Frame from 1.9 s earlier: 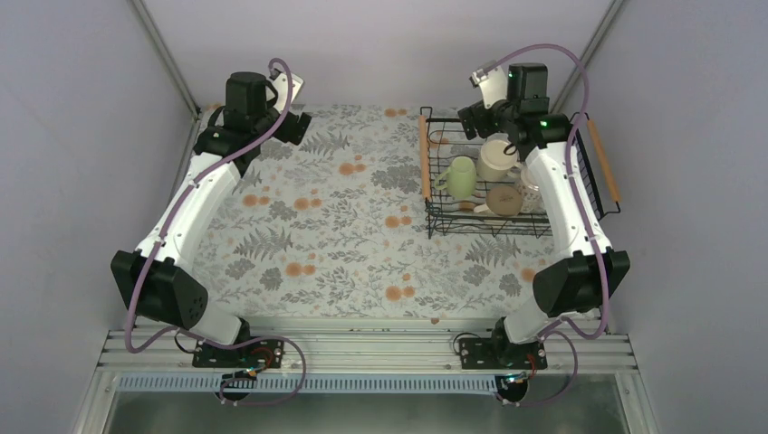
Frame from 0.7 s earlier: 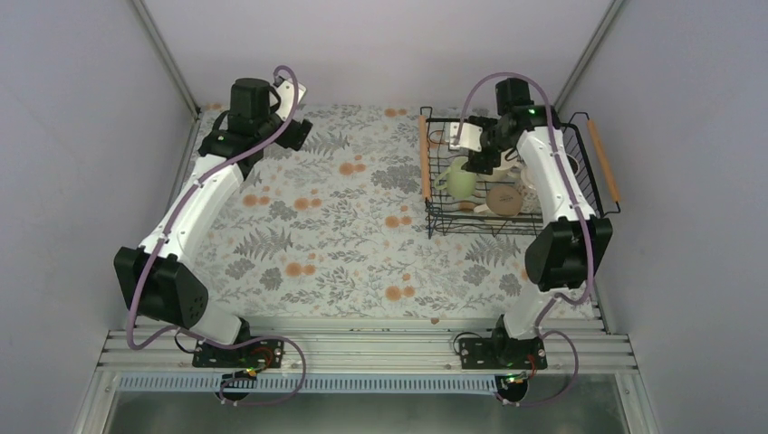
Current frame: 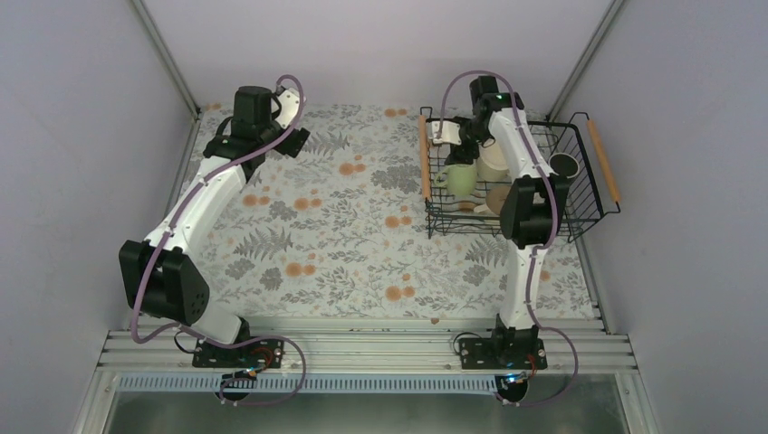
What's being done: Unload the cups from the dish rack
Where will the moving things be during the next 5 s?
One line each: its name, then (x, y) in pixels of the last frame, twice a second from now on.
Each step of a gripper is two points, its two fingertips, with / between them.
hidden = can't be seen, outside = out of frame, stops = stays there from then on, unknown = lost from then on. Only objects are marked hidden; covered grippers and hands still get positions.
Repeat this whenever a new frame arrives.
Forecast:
light green mug: (460, 177) (461, 178) (464, 179) (467, 179) (468, 177) (471, 161) (477, 127) (466, 104) (455, 102) stops
robot's left gripper: (267, 107)/(302, 130) (269, 108)/(303, 132) (273, 110)/(306, 134) (274, 111)/(307, 136) (275, 112)/(308, 137) (293, 72)/(326, 102) (361, 70)/(380, 104) (413, 96)/(418, 127) (434, 96)/(430, 125) (436, 110)/(434, 117) (436, 115)/(435, 117)
robot's right gripper: (446, 164)/(444, 141) (447, 174)/(445, 154) (454, 176)/(451, 158) (454, 175)/(454, 167) (456, 174)/(455, 170) (459, 151)/(459, 146) (481, 112)/(483, 107) (475, 83)/(478, 78) (465, 85)/(467, 80) stops

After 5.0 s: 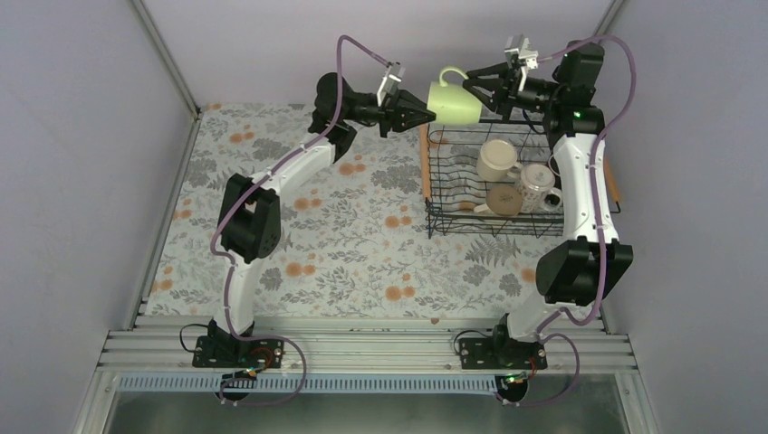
light green mug: (454, 101) (407, 64) (293, 43) hidden (215, 155) (224, 146) (227, 144) (227, 144) (227, 144) hidden hidden
robot's left gripper: (436, 115)/(435, 117) (427, 105)/(426, 106) (292, 62)/(294, 64) (207, 140)/(208, 142) (217, 158)/(218, 159) (229, 149)/(230, 150) (231, 147)/(237, 155) (217, 119)/(236, 146) (244, 52)/(280, 85) (298, 78)/(326, 109) (304, 92)/(329, 122)
robot's right gripper: (463, 83)/(466, 76) (462, 96)/(483, 59) (478, 86)/(508, 56) (474, 105)/(501, 77) (475, 116)/(501, 86) (474, 122)/(499, 93) (472, 129)/(497, 101) (477, 130)/(503, 103) (490, 139)/(517, 118) (516, 151)/(534, 133) (526, 166)/(537, 147)

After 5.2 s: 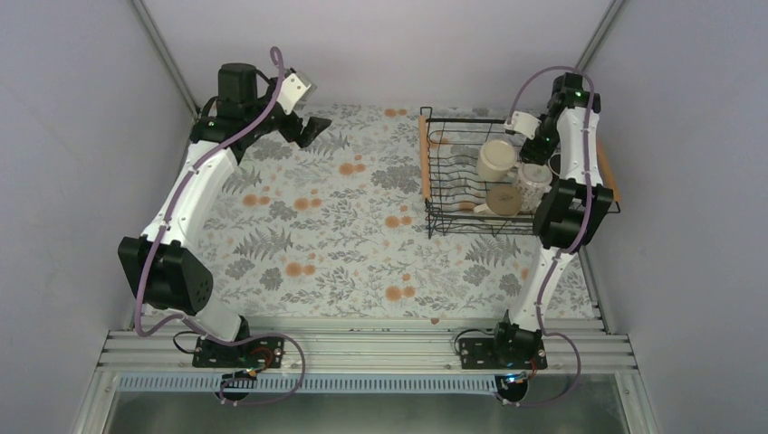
floral mug with orange interior: (534, 186) (529, 181) (530, 185) (530, 185) (530, 185) (530, 184) (529, 180) (509, 138) (487, 99) (447, 87) (438, 77)
robot's left gripper: (304, 93)/(330, 122) (305, 96)/(330, 126) (306, 98)/(330, 128) (302, 99)/(326, 131) (307, 119)/(329, 150) (306, 125)/(328, 157) (309, 125)/(329, 157) (321, 96)/(343, 130) (358, 101)/(365, 128) (396, 98)/(393, 124) (414, 103)/(410, 124)
robot's right gripper: (525, 162)/(535, 143) (522, 157)/(533, 136) (522, 149)/(537, 128) (551, 170)/(574, 156) (540, 196)/(559, 188) (535, 200)/(544, 197) (539, 197)/(544, 195) (541, 150)/(547, 147) (503, 113)/(507, 109) (462, 106)/(463, 103) (453, 99)/(453, 96)

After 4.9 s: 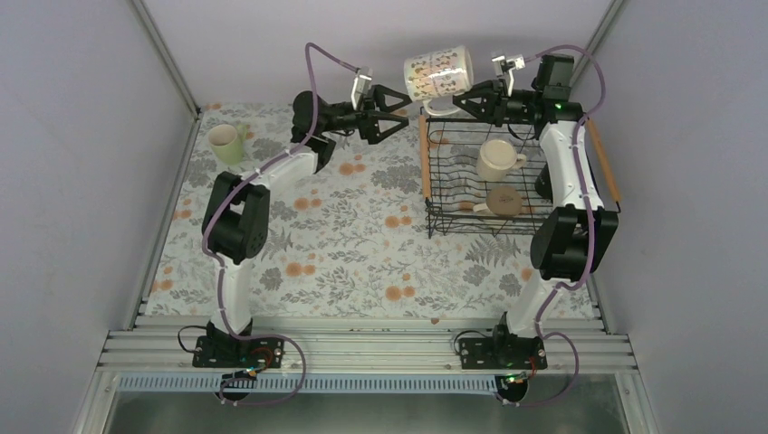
floral mug with orange interior: (438, 77) (437, 77) (436, 79) (420, 82) (410, 85) (409, 84) (390, 68) (301, 20) hidden hidden (283, 144)
robot's left gripper: (411, 100)/(408, 122) (414, 101)/(409, 122) (390, 84)/(386, 111) (394, 82)/(388, 107) (399, 91)/(396, 100) (399, 98)/(398, 99) (386, 82)/(386, 84) (298, 32)/(300, 35) (277, 107)/(278, 109) (278, 134)/(279, 136) (288, 152)/(288, 154)
robot's right gripper: (454, 100)/(454, 96) (452, 100)/(452, 97) (451, 102)/(451, 99) (438, 106)/(437, 102) (428, 109)/(427, 105) (428, 110)/(427, 102) (428, 121)/(437, 99) (460, 146)/(484, 120) (470, 159)/(495, 129) (473, 166)/(497, 136) (471, 179)/(494, 149)

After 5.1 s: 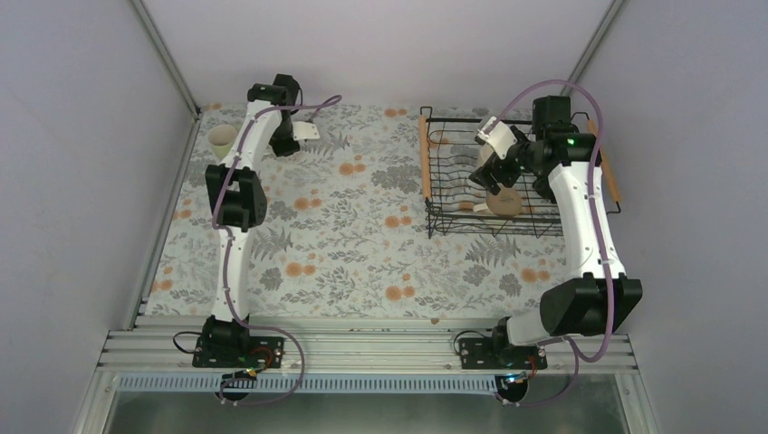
robot's left gripper: (286, 152)/(287, 154) (287, 153)/(287, 155) (285, 156)/(285, 158) (281, 143)/(285, 159) (272, 100)/(283, 131) (293, 59)/(325, 93) (307, 80)/(337, 112) (310, 92)/(337, 124) (310, 96)/(337, 128) stops
robot's right gripper: (471, 178)/(495, 148) (472, 179)/(495, 149) (471, 181)/(494, 151) (471, 181)/(494, 151) (489, 177)/(515, 149) (519, 167)/(544, 140) (523, 170)/(541, 144) (524, 168)/(539, 145) (517, 167)/(531, 144) (514, 163)/(519, 154) (512, 166)/(514, 162)

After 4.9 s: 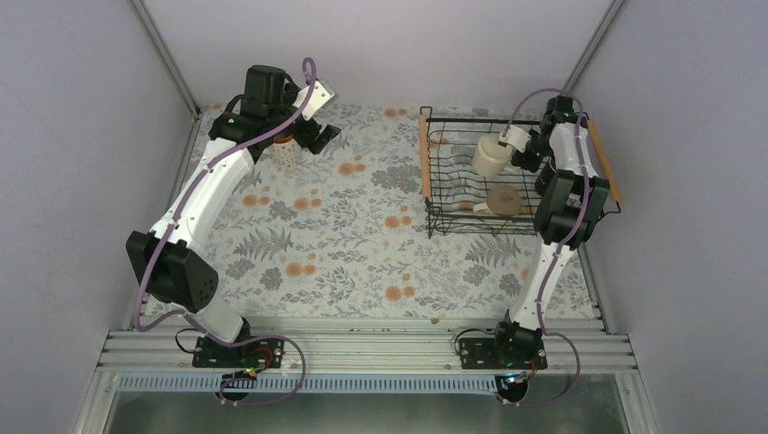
cream ribbed mug: (492, 156) (494, 144) (473, 86) (440, 68) (422, 81) (413, 80) (409, 83) (409, 77) (374, 93) (345, 112) (349, 142)
robot's left gripper: (313, 100)/(339, 131) (337, 94)/(358, 128) (381, 97)/(379, 134) (397, 104)/(386, 136) (407, 92)/(394, 123) (405, 101)/(396, 116) (399, 102)/(397, 105) (401, 89)/(400, 92) (362, 79)/(364, 82) (339, 128)/(340, 131) (346, 159)/(346, 161)
robot's right gripper: (513, 163)/(515, 159) (517, 152)/(519, 148) (497, 101)/(501, 96) (462, 90)/(465, 84) (441, 104)/(444, 100) (431, 104)/(433, 99) (424, 104)/(426, 99) (423, 115)/(445, 85) (457, 127)/(486, 96) (477, 139)/(505, 108) (481, 156)/(509, 124)

